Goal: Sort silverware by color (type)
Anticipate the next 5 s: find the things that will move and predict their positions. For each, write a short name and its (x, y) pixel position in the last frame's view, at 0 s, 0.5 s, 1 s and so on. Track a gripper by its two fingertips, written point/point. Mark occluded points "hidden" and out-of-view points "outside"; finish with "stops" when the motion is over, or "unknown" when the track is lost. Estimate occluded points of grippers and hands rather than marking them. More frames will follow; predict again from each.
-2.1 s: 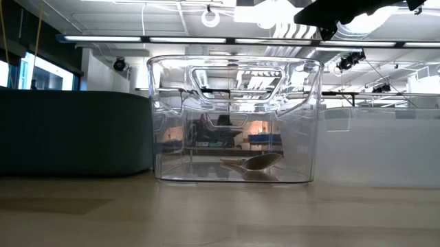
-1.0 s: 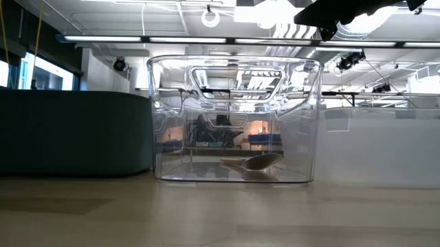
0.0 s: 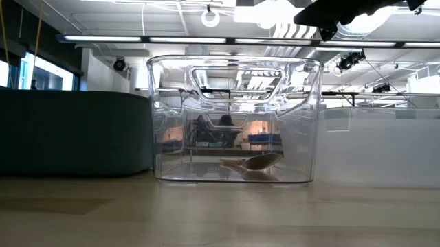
green-handled spoon: hidden hidden (29, 60) hidden hidden hidden (185, 7) (185, 6) (157, 11) (89, 24) (99, 67)
robot's left gripper: outside outside outside outside outside outside outside outside outside (98, 23)/(92, 19) (64, 93)/(56, 92)
robot's right gripper: (295, 22)/(295, 22) (294, 23)/(294, 23) (294, 24)/(294, 24) (295, 24)/(295, 24) (292, 16)/(292, 16) outside outside outside outside outside outside

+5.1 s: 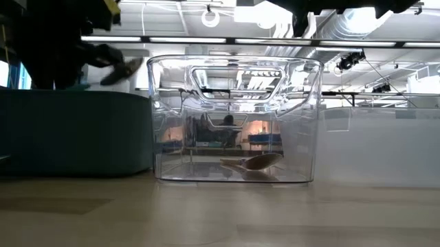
robot's left gripper: (64, 103)/(57, 102) (68, 127)/(61, 126) (70, 128)/(57, 128) (64, 128)/(49, 127) (103, 70)/(92, 66) outside (178, 5)/outside (177, 0)/(177, 0) (177, 1)/(177, 1) (177, 3)/(177, 3) (177, 5)/(177, 5)
robot's right gripper: outside outside (264, 2)/(264, 2) (265, 5)/(265, 5) (265, 5)/(265, 5) (264, 4)/(264, 4) (264, 3)/(264, 3) (264, 3)/(264, 3) (264, 3)/(264, 3) (265, 6)/(265, 6) (262, 16)/(263, 19)

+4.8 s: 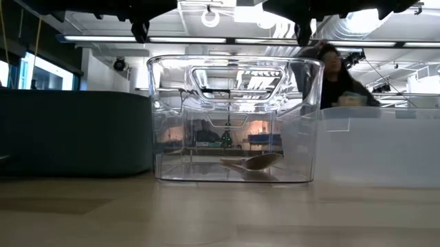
robot's left gripper: (177, 3)/(177, 3) (177, 7)/(177, 7) (177, 9)/(177, 9) (176, 11)/(176, 11) (176, 9)/(176, 9) (177, 4)/(177, 4) (177, 5)/(177, 5) (177, 5)/(177, 5) (167, 1)/outside outside outside
robot's right gripper: (264, 9)/(264, 9) (270, 31)/(276, 39) (272, 36)/(280, 47) outside/(252, 16) outside/(258, 9) outside/(259, 11) (261, 1)/(260, 8) (261, 7)/(261, 7) stops

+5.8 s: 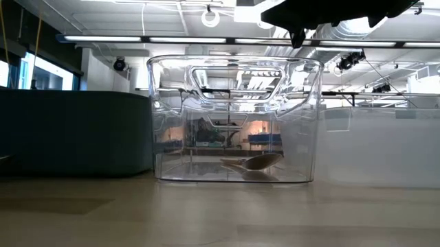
green-handled spoon: (3, 159) (3, 159) (4, 157) (8, 152) (17, 113) (33, 7) (129, 9) (187, 8) (185, 7) (181, 6) (138, 34)
robot's left gripper: outside outside outside outside outside outside (129, 27)/(127, 24) outside outside outside (104, 33)/(100, 30)
robot's right gripper: (262, 18)/(262, 18) (263, 23)/(263, 23) (263, 24)/(263, 24) (263, 26)/(263, 26) (263, 26)/(263, 26) (263, 26)/(263, 26) (263, 26)/(263, 26) (263, 16)/(263, 16) (262, 7)/(262, 7) stops

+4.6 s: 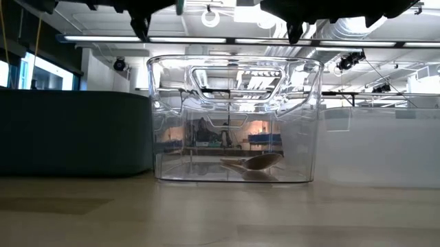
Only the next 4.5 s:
green-handled spoon: (180, 5) (128, 41) (105, 81) hidden hidden hidden hidden hidden hidden hidden
robot's left gripper: outside (84, 54)/(80, 52) (43, 118)/(36, 117) (44, 128)/(27, 127) (51, 123)/(26, 122) (134, 24)/(123, 15) outside (171, 6)/outside (171, 2)/(171, 1) (170, 2)/(170, 2)
robot's right gripper: (262, 7)/(262, 7) (262, 8)/(262, 8) (262, 11)/(262, 11) (263, 14)/(263, 14) (263, 15)/(263, 15) (263, 18)/(263, 18) stops

